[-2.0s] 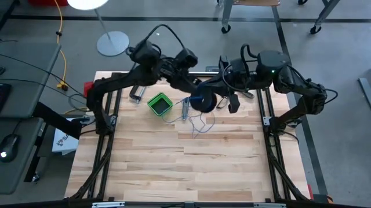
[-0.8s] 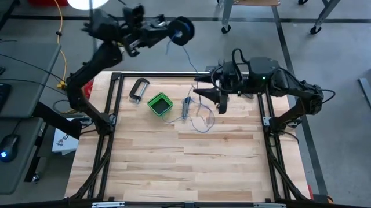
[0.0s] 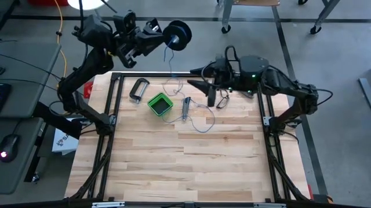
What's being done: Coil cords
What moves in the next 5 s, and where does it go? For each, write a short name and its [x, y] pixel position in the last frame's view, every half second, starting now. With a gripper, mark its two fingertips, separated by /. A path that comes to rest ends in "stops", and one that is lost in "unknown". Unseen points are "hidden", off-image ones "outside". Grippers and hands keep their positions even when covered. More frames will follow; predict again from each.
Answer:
black cord spool: [177, 35] [170, 17] [170, 22] [166, 27] [141, 27] [92, 25] [54, 18] [47, 17] [50, 13] [74, 10] [138, 27]
thin blue cord: [187, 103] [184, 99] [185, 100] [185, 100] [182, 99] [178, 95] [174, 93] [170, 102] [169, 108] [168, 113] [177, 113]
robot's left gripper: [167, 37]/[167, 37] [160, 22]/[160, 22] [160, 28]/[160, 28] [159, 32]/[159, 32] [137, 35]/[137, 35] [86, 33]/[86, 33] [49, 24]/[49, 24] [35, 18]/[35, 18] [44, 16]/[44, 16] [72, 16]/[72, 16] [128, 29]/[128, 29]
robot's right gripper: [188, 81]/[190, 72] [175, 80]/[180, 73] [168, 75]/[173, 70] [170, 71]/[173, 69] [183, 82]/[183, 82] [225, 96]/[225, 96] [237, 114]/[237, 114] [242, 149]/[242, 149] [239, 157]/[239, 157] [225, 154]/[227, 146] [190, 100]/[195, 93]

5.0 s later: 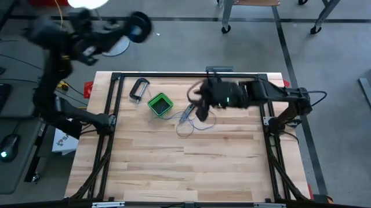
black cord spool: [138, 27] [176, 35] [183, 41] [180, 34] [177, 28] [177, 28] [170, 28] [169, 40] [182, 75] [192, 104] [198, 102]
thin blue cord: [177, 113] [180, 113] [180, 113] [180, 113] [179, 112] [179, 112] [181, 112] [185, 112] [187, 114] [187, 119] [187, 121]
robot's left gripper: [128, 29]/[128, 29] [165, 34]/[165, 34] [172, 40]/[172, 40] [170, 35]/[170, 35] [165, 29]/[165, 29] [165, 29]/[165, 29] [160, 23]/[160, 23] [159, 37]/[159, 37] [178, 72]/[178, 72] [186, 100]/[186, 100] [189, 95]/[189, 95]
robot's right gripper: [190, 100]/[195, 93] [176, 79]/[177, 70] [184, 64]/[183, 53] [171, 75]/[170, 65] [169, 78]/[168, 69] [167, 77]/[166, 67] [168, 86]/[168, 86] [190, 83]/[190, 83] [198, 82]/[198, 82] [201, 89]/[201, 89] [200, 87]/[200, 87]

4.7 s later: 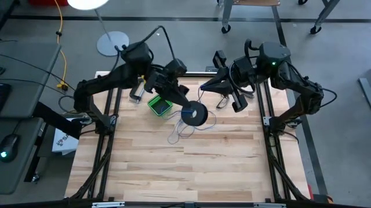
black cord spool: [194, 114] [200, 94] [201, 74] [198, 53] [187, 34] [172, 21] stops
thin blue cord: [187, 121] [187, 120] [187, 118] [187, 115] [187, 113] [183, 110] stops
robot's left gripper: [189, 106]/[188, 106] [191, 88]/[191, 88] [187, 64]/[187, 64] [186, 44]/[186, 44] [180, 30]/[180, 30] [159, 22]/[159, 22] stops
robot's right gripper: [201, 87]/[201, 87] [195, 88]/[195, 88] [190, 84]/[190, 84] [189, 78]/[189, 78] [187, 75]/[186, 74] [182, 71]/[182, 65] [167, 73]/[168, 67] [166, 73]/[168, 67] [169, 73]/[170, 66] [169, 69]/[171, 63] [164, 73]/[166, 67]

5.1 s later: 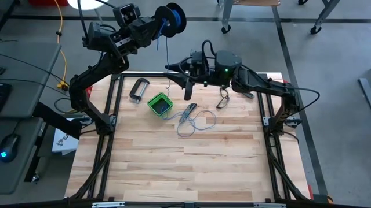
black cord spool: [170, 20] [169, 18] [165, 39] [170, 65] [190, 98] [199, 102] [194, 77] [198, 51] [189, 32] [169, 19] [167, 18]
thin blue cord: [180, 111] [180, 110] [186, 111] [189, 113] [189, 118] [189, 119] [189, 117] [189, 116] [188, 111] [186, 107] [185, 107]
robot's left gripper: [160, 22]/[159, 22] [159, 20]/[159, 20] [152, 21]/[152, 21] [162, 60]/[162, 60] [184, 91]/[184, 91] [192, 96]/[192, 96] [184, 73]/[184, 73] [183, 46]/[183, 46] [176, 31]/[176, 31] [154, 18]/[154, 18] [158, 25]/[158, 25]
robot's right gripper: [164, 73]/[166, 67] [166, 75]/[167, 75] [182, 84]/[182, 84] [194, 75]/[194, 75] [194, 82]/[194, 82] [193, 84]/[193, 84] [189, 82]/[189, 82] [182, 82]/[182, 82] [183, 77]/[183, 77] [177, 76]/[178, 69] [173, 68]/[176, 60]

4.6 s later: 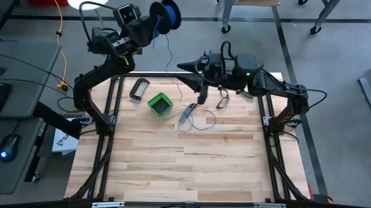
black cord spool: [165, 16] [167, 19] [169, 21] [169, 17] [169, 26] [174, 46] [180, 60] [177, 57] [177, 47] [177, 36] [178, 70]
thin blue cord: [185, 106] [185, 107] [185, 108] [187, 107] [191, 106] [195, 107] [198, 109] [199, 108] stops
robot's left gripper: [155, 19]/[155, 19] [158, 26]/[158, 26] [158, 25]/[158, 25] [158, 23]/[158, 23] [161, 20]/[161, 20] [166, 45]/[166, 45] [171, 52]/[171, 52] [173, 58]/[173, 58] [161, 33]/[161, 33] [167, 26]/[167, 26] [171, 66]/[171, 66]
robot's right gripper: [176, 74]/[177, 66] [172, 68]/[176, 60] [172, 70]/[175, 63] [175, 69]/[175, 69] [192, 77]/[192, 77] [201, 67]/[201, 67] [203, 65]/[203, 65] [211, 61]/[211, 61] [206, 68]/[206, 68] [208, 74]/[208, 74] [217, 65]/[217, 65]

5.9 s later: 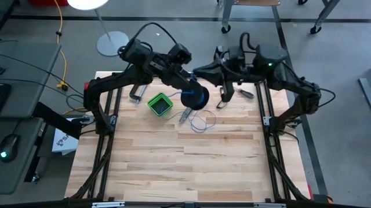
black cord spool: [195, 96] [184, 65] [188, 37] [177, 36] [166, 36] [164, 38] [167, 38] [171, 38] [171, 37] [167, 32] [177, 48]
thin blue cord: [196, 116] [193, 113] [192, 110] [190, 110] [188, 110] [189, 110] [190, 110] [190, 110] [190, 110] [191, 110] [195, 110]
robot's left gripper: [189, 88]/[188, 88] [172, 59]/[172, 59] [173, 34]/[173, 34] [170, 26]/[170, 26] [150, 35]/[150, 35] [154, 37]/[154, 37] [155, 38]/[155, 38] [159, 38]/[159, 38] [159, 37]/[159, 37] [156, 34]/[156, 34] [169, 43]/[169, 43]
robot's right gripper: [194, 71]/[194, 71] [181, 75]/[181, 75] [179, 67]/[179, 67] [183, 66]/[183, 66] [177, 71]/[180, 63] [173, 80]/[175, 70] [187, 79]/[187, 69] [179, 87]/[179, 77] [179, 85]/[179, 80] [181, 84]/[181, 84] [196, 90]/[196, 90]

